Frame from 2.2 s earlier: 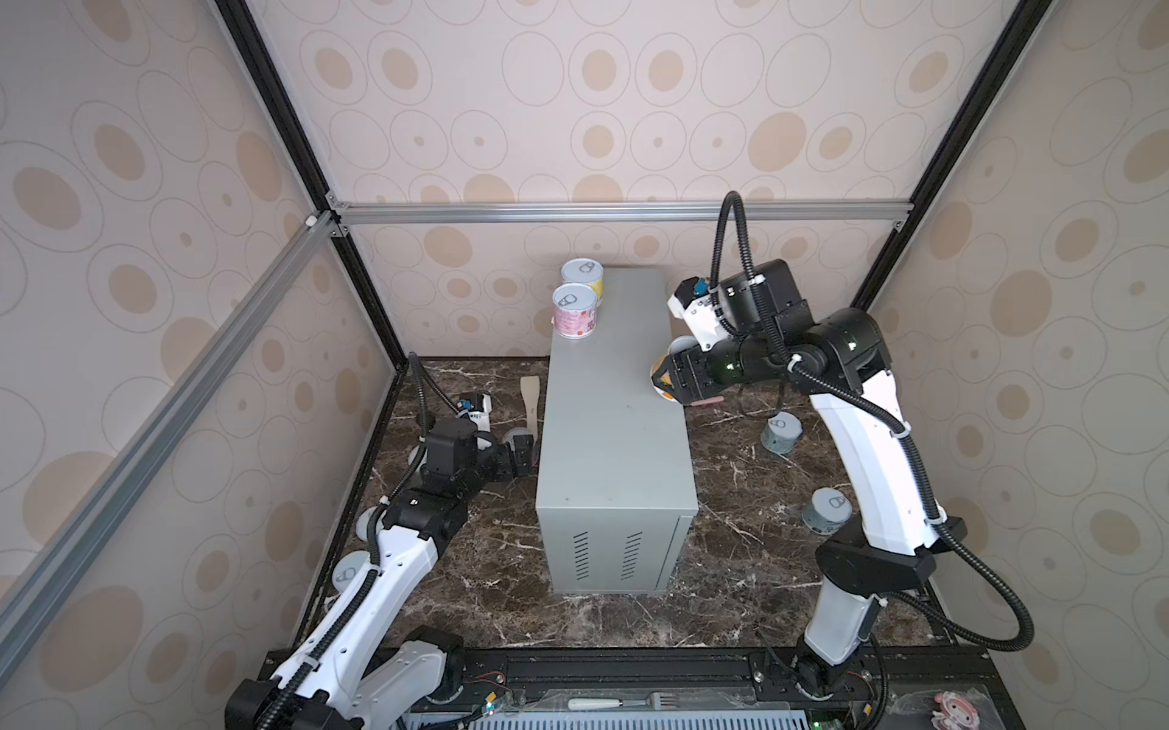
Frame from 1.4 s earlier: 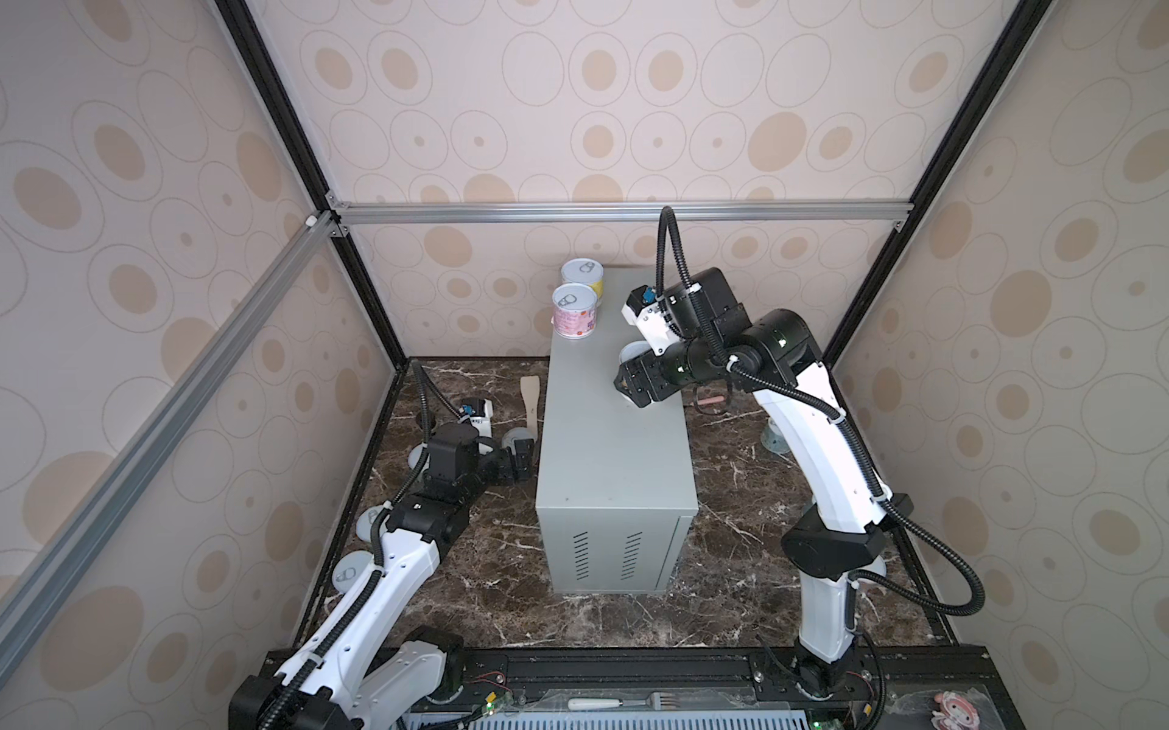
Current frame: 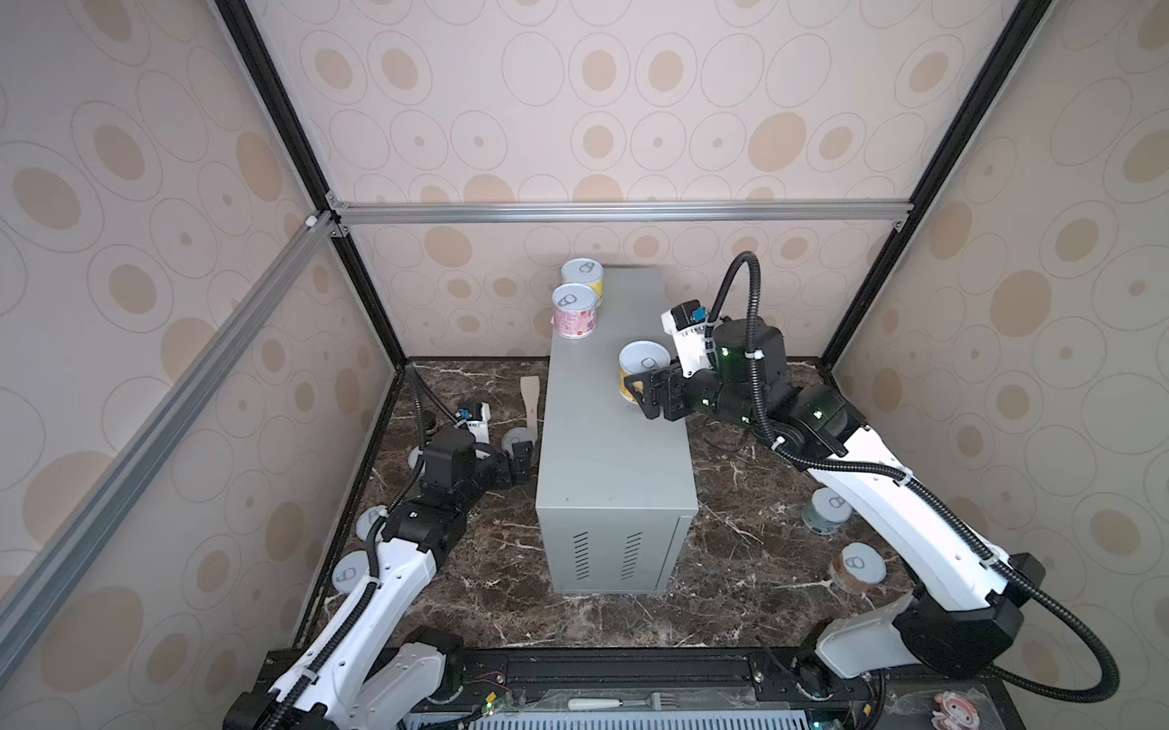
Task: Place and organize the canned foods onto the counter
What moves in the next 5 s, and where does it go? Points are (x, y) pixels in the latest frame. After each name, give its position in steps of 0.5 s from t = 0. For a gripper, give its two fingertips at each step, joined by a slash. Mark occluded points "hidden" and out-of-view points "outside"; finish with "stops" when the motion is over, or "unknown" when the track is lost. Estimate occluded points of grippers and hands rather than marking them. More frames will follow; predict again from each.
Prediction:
yellow-orange can: (643, 372) (634, 339) (634, 309) (631, 297) (628, 290) stops
robot's right gripper: (622, 378)/(661, 363) (629, 358)/(657, 350) (629, 323)/(655, 318) (620, 303)/(644, 298) (619, 295)/(644, 291) (625, 306)/(661, 301) (685, 345)/(729, 338) (751, 432)/(795, 442) (727, 474)/(764, 488) (718, 473)/(753, 486) (716, 471)/(750, 485)

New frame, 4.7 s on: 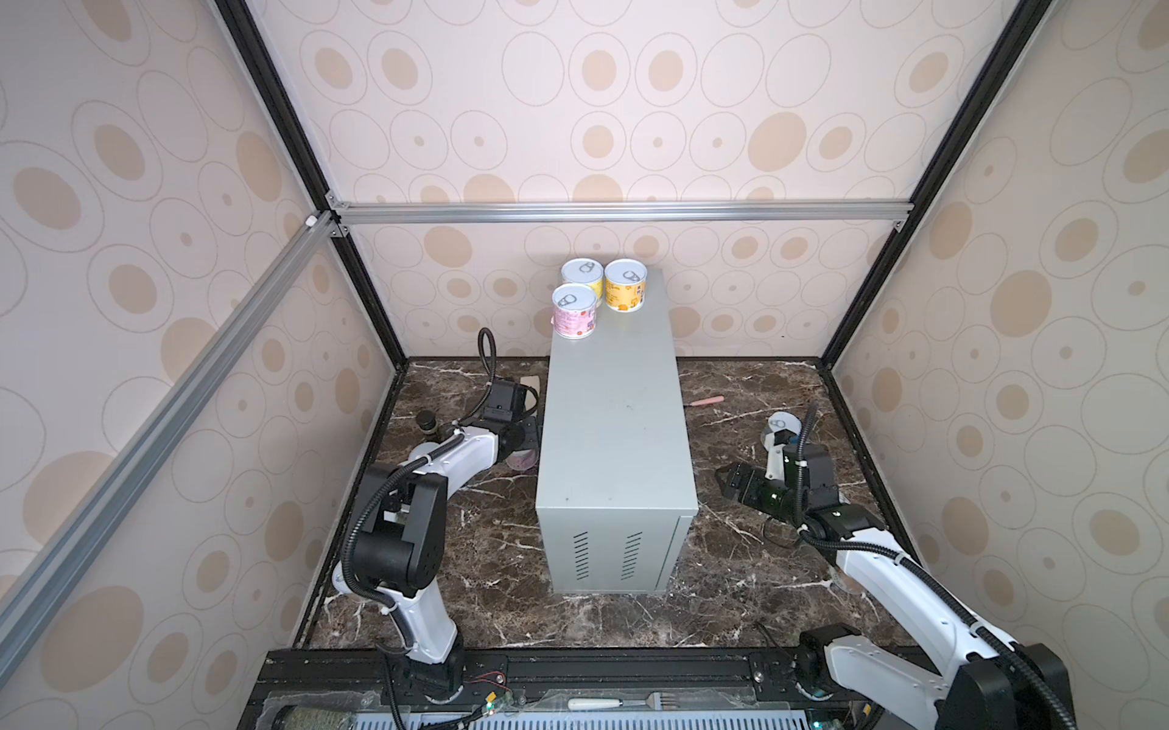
pink can: (519, 449) (514, 453) (511, 455) (510, 457) (510, 458) (506, 459) (494, 451) (481, 445) (473, 408) (496, 360) (572, 346)
robot's left gripper: (498, 435)/(540, 430) (482, 450)/(524, 443) (476, 458)/(518, 449) (480, 466)/(520, 457) (480, 461)/(517, 452) (482, 458)/(514, 450) (474, 449)/(508, 441) (461, 446)/(498, 438) (454, 404)/(495, 400) (470, 359)/(512, 362) (568, 336)/(610, 353)

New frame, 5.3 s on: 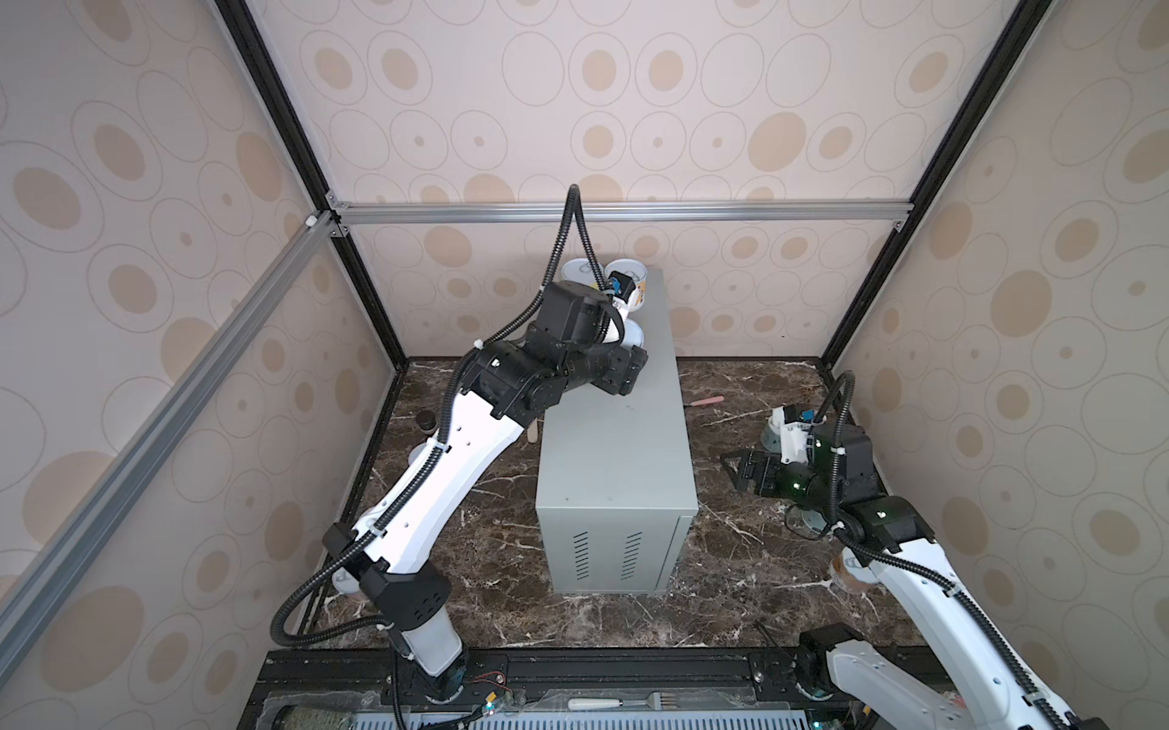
pink can: (623, 347) (639, 354) (639, 354) (639, 354) (639, 352) (636, 344) (628, 329) (619, 315) stops
robot's left gripper: (603, 338)/(643, 358) (622, 337)/(666, 362) (614, 324)/(668, 354) (520, 389)/(580, 409) (482, 418)/(543, 428) (467, 443)/(527, 446) (461, 454)/(520, 453) (463, 452)/(520, 451) (464, 452)/(520, 451) (466, 452)/(521, 451) (454, 436)/(513, 434)
robot's right gripper: (721, 456)/(759, 459) (733, 445)/(773, 447) (711, 435)/(755, 425) (681, 414)/(724, 399) (646, 389)/(684, 379) (632, 364)/(672, 358) (609, 339)/(649, 334) (606, 328)/(641, 324) (605, 320)/(638, 316) (606, 325)/(645, 321) (661, 347)/(707, 339)

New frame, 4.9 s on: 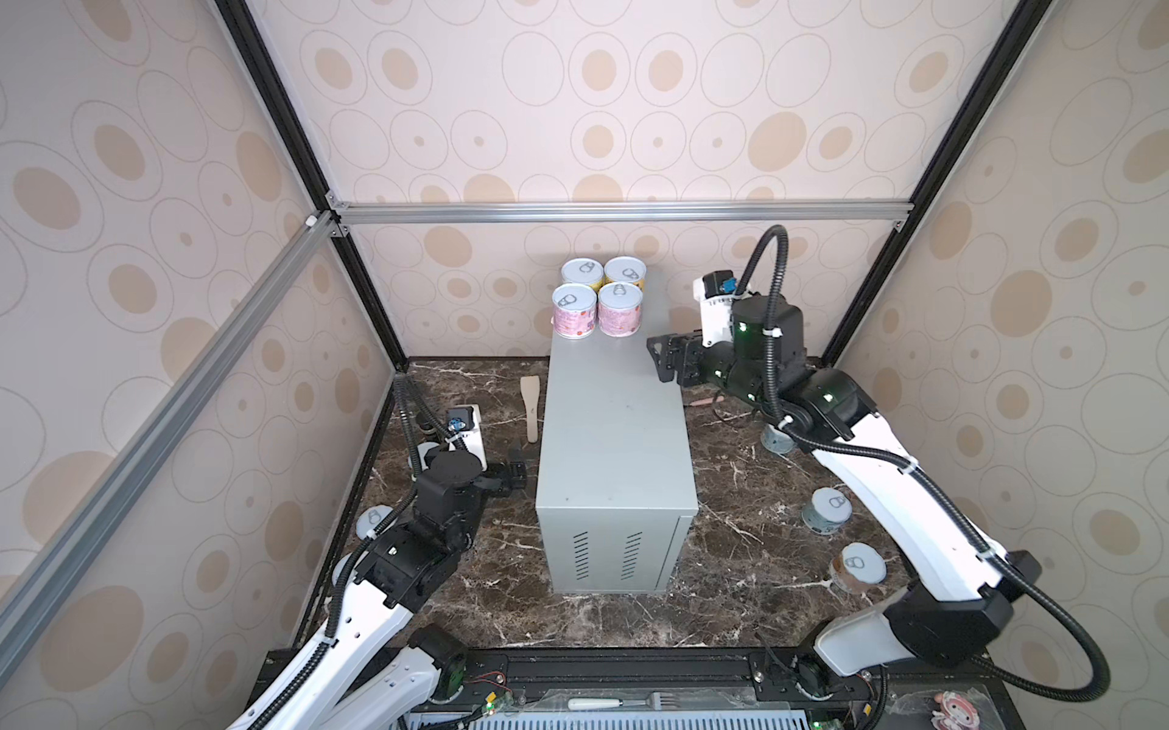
light blue can: (780, 433) (780, 433) (780, 433) (780, 433) (780, 433) (776, 434) (775, 436) (770, 433) (763, 427) (765, 417) (774, 406)
robot's left gripper: (460, 439)/(517, 438) (453, 446)/(510, 440) (470, 454)/(521, 447) (485, 458)/(533, 453) (485, 461)/(532, 456) (485, 462)/(531, 456) (484, 464)/(530, 458) (482, 460)/(528, 454) (478, 460)/(525, 454) (474, 454)/(522, 448) (467, 456)/(516, 450)
robot's right gripper: (647, 338)/(692, 331) (730, 389)/(777, 391) (759, 416)/(806, 434) (761, 422)/(803, 442) (764, 414)/(802, 433) (764, 419)/(798, 436) (767, 420)/(796, 433) (759, 429)/(789, 441) (744, 416)/(777, 426) (754, 396)/(791, 404) (761, 392)/(802, 396)

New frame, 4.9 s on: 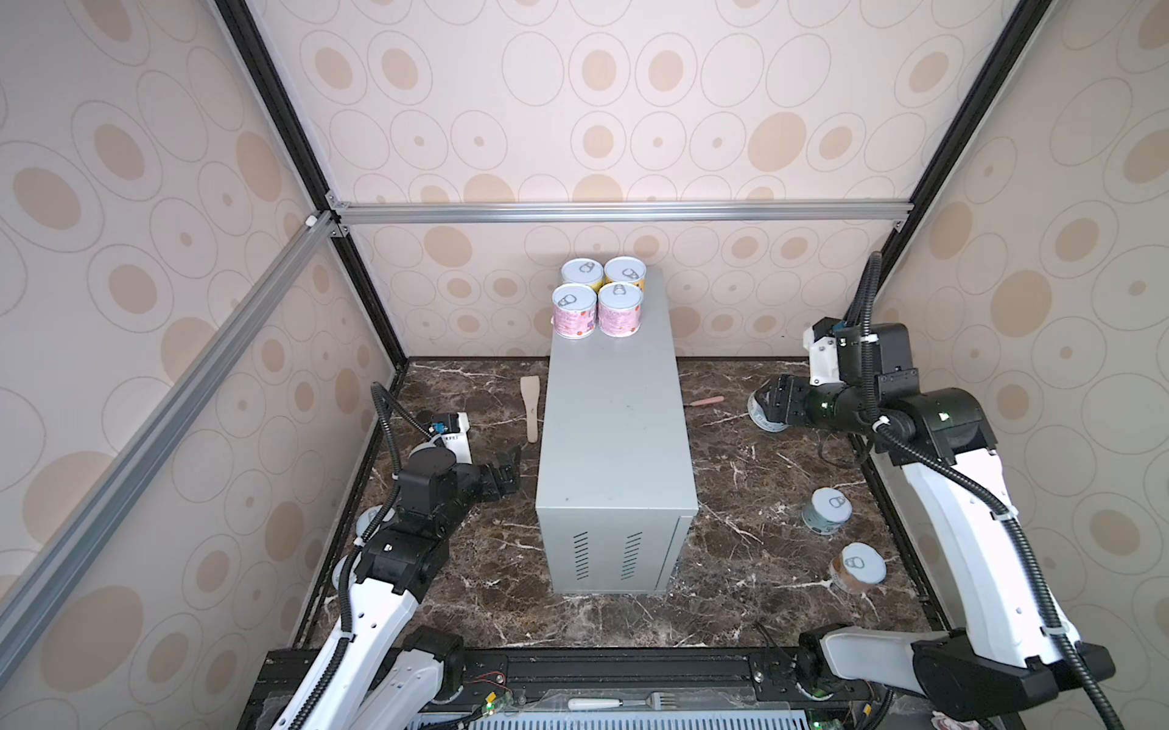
light blue can: (773, 407) (782, 400) (723, 391) (654, 400) (628, 394) (626, 394) (626, 394) (625, 393) (608, 370) (593, 357) (580, 346)
robot's right gripper: (759, 394)/(799, 398) (765, 395)/(806, 395) (702, 391)/(742, 379) (628, 403)/(666, 383) (604, 397)/(642, 376) (595, 395)/(644, 367) (633, 403)/(678, 373) (629, 419)/(661, 397) (601, 391)/(629, 378) (586, 371)/(612, 359) (575, 364)/(600, 353)

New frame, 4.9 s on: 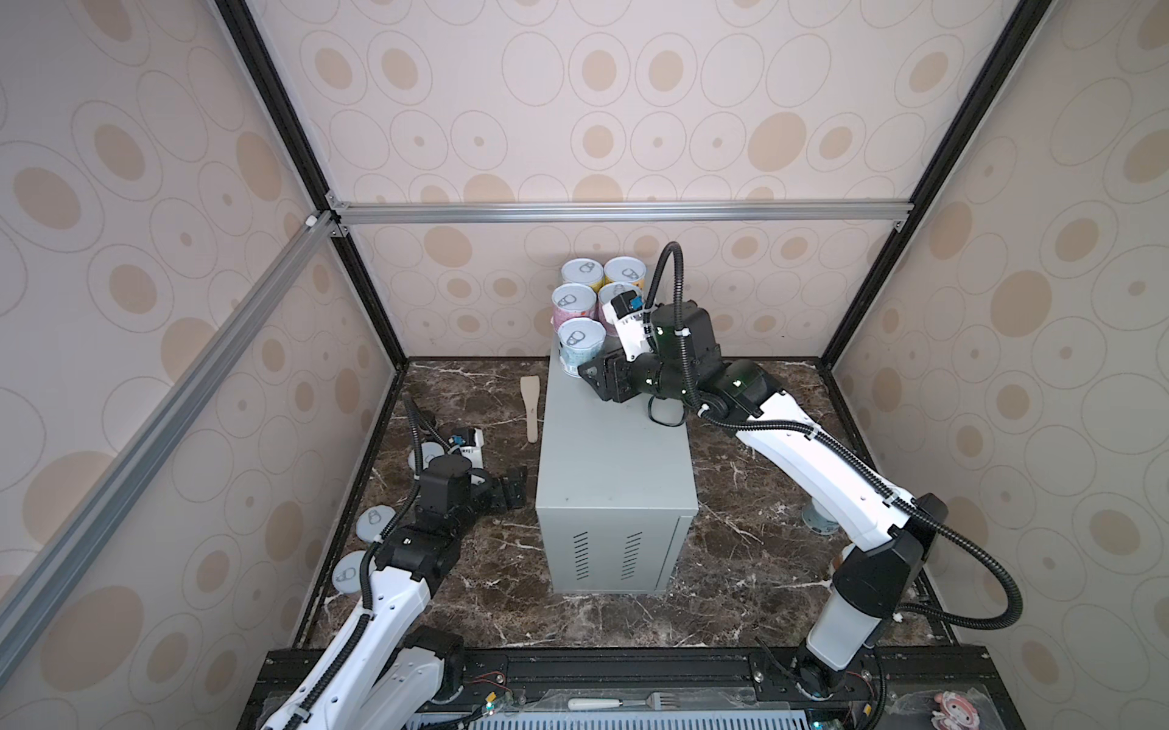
robot's right gripper: (576, 365)/(601, 353) (570, 363)/(597, 351) (578, 370)/(614, 353) (645, 386)/(689, 367) (737, 417)/(789, 419) (783, 467)/(832, 490) (808, 491)/(853, 522) (813, 496)/(856, 529) (808, 495)/(848, 526) (811, 491)/(847, 521) (807, 492)/(835, 516)

